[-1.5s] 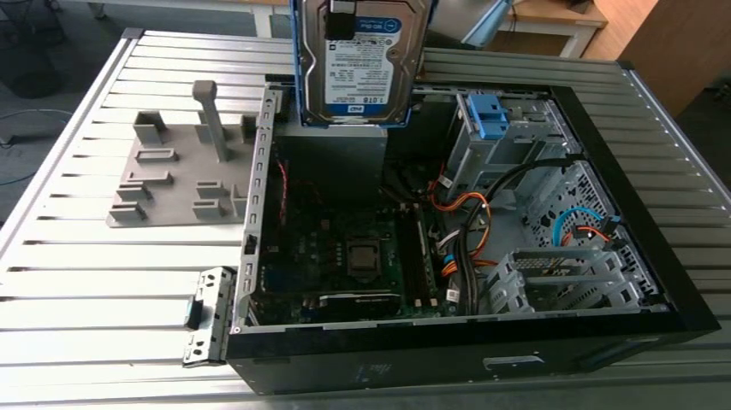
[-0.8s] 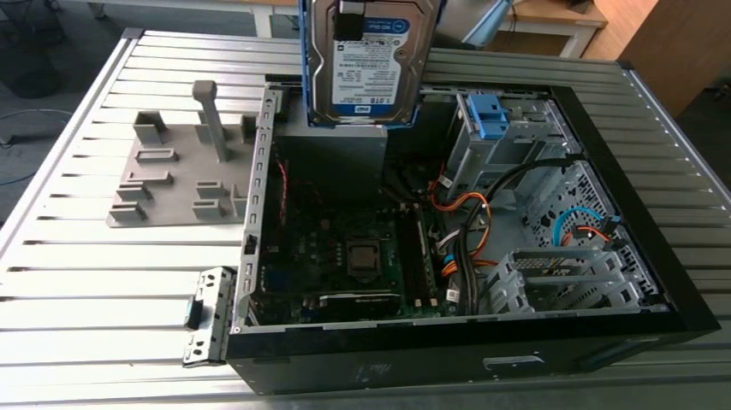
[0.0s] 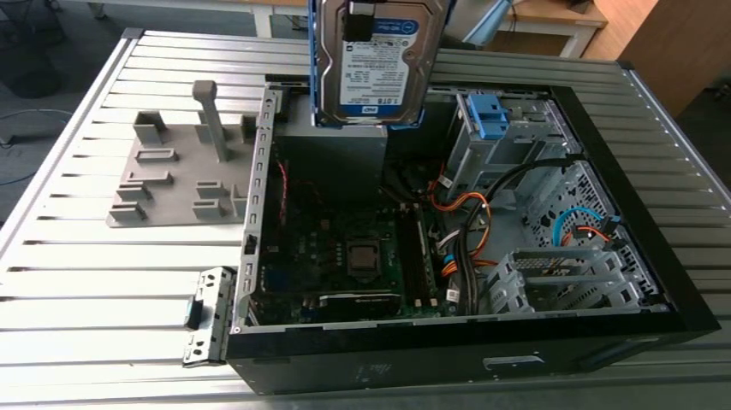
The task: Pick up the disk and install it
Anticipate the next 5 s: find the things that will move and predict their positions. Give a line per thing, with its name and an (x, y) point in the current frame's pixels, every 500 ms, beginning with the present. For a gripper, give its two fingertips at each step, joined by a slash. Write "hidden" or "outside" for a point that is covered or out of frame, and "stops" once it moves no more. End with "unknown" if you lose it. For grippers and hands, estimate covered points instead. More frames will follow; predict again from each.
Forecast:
hard disk in blue caddy: (378, 48) (383, 48) (387, 48) (392, 49) (397, 49) (398, 52) (399, 56) (400, 60) (401, 64) (402, 67) (403, 71)
gripper: (349, 19)/(351, 37) (355, 19)/(357, 38) (360, 19)/(363, 38) (365, 20)/(368, 39) (369, 20)/(372, 39) (370, 23)/(373, 42) (370, 27)/(373, 46) (371, 31)/(374, 51) (371, 35)/(374, 56) (371, 39)/(374, 60) (372, 42)/(375, 64)

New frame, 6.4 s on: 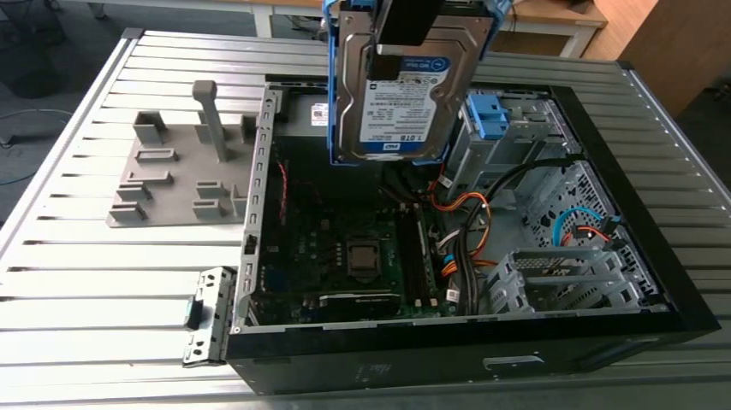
hard disk in blue caddy: (405, 80) (405, 83) (406, 86) (407, 89) (408, 92) (408, 95) (409, 97) (410, 100) (411, 104) (414, 114) (419, 124)
gripper: (373, 52)/(376, 75) (373, 56)/(376, 79) (373, 59)/(377, 82) (374, 61)/(377, 85) (374, 64)/(377, 88) (374, 66)/(378, 91) (374, 69)/(378, 93) (375, 72)/(379, 97) (375, 75)/(379, 100) (376, 81)/(380, 108) (380, 95)/(384, 123)

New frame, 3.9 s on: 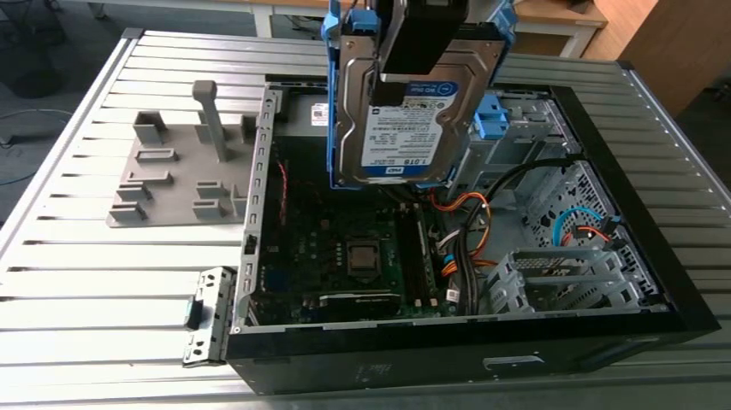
hard disk in blue caddy: (410, 102) (413, 112) (417, 122) (432, 132) (450, 141) (469, 149) (485, 159) (499, 170) (513, 181) (532, 191) (551, 199)
gripper: (375, 74)/(379, 99) (376, 80)/(380, 106) (378, 92)/(382, 120) (392, 105)/(397, 134) (413, 113)/(420, 141) (434, 119)/(442, 148) (453, 128)/(461, 158) (469, 141)/(478, 172) (485, 154)/(496, 186) (505, 164)/(517, 197) (526, 172)/(540, 205)

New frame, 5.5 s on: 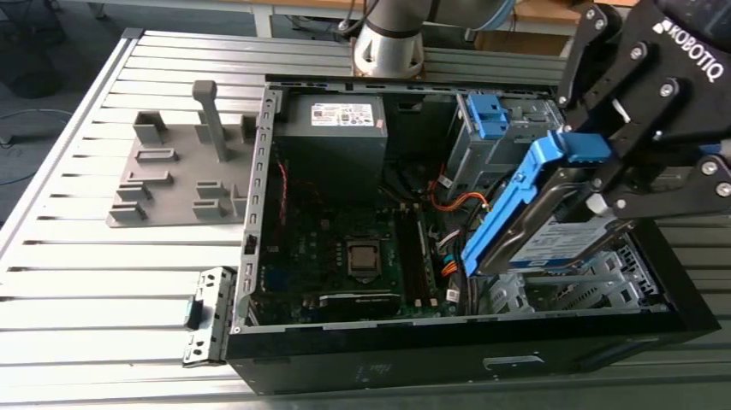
hard disk in blue caddy: (569, 205) (585, 212) (599, 218) (609, 223) (619, 228) (625, 231) (626, 231) (625, 231) (624, 231) (619, 225) (613, 219)
gripper: (549, 178)/(564, 212) (572, 183)/(588, 217) (590, 190)/(607, 223) (606, 197)/(624, 230) (621, 202)/(639, 234) (626, 203)/(644, 235) (627, 203)/(644, 235) (627, 203)/(644, 235) (625, 204)/(642, 236) (621, 200)/(638, 230) (615, 190)/(630, 220)

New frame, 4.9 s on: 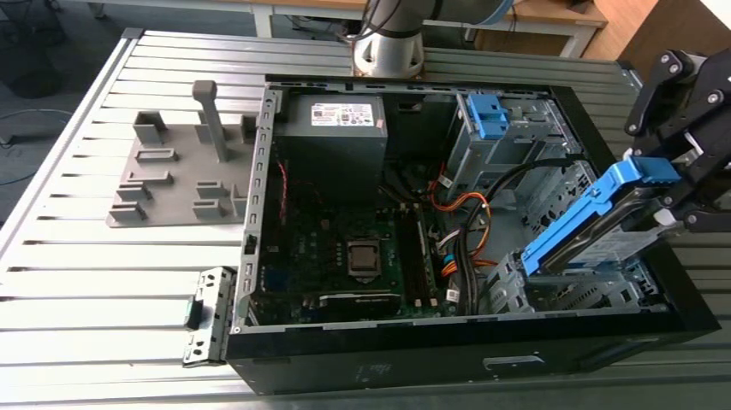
hard disk in blue caddy: (614, 220) (608, 215) (602, 210) (598, 213) (596, 214) (597, 215) (597, 217) (596, 220) (595, 222) stops
gripper: (616, 192)/(632, 222) (609, 182)/(624, 211) (605, 184)/(620, 213) (602, 189)/(617, 217) (600, 194)/(614, 222) (600, 196)/(614, 224) (602, 196)/(617, 225) (604, 196)/(618, 225) (600, 200)/(614, 229) (595, 206)/(609, 234) (594, 207)/(608, 235)

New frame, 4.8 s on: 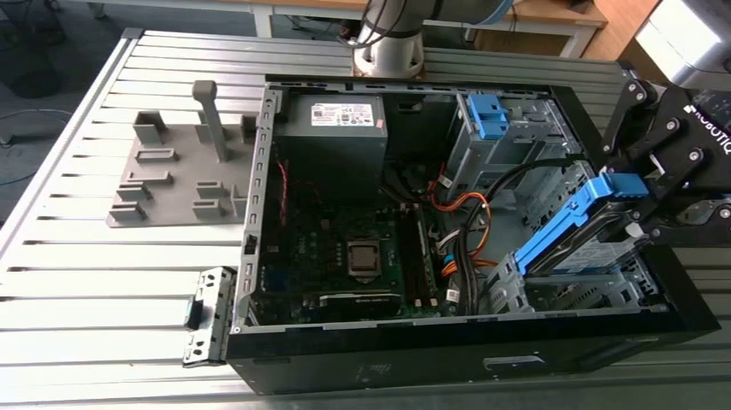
hard disk in blue caddy: (594, 225) (594, 225) (565, 259) (548, 279) stops
gripper: (594, 207)/(608, 235) (594, 207)/(608, 235) (594, 206)/(609, 235) (593, 203)/(611, 239) (593, 204)/(610, 238) (598, 216)/(603, 226) (601, 220)/(601, 221) (600, 221)/(601, 221) (603, 226)/(604, 227) (618, 231)/(618, 231) (626, 236)/(626, 236)

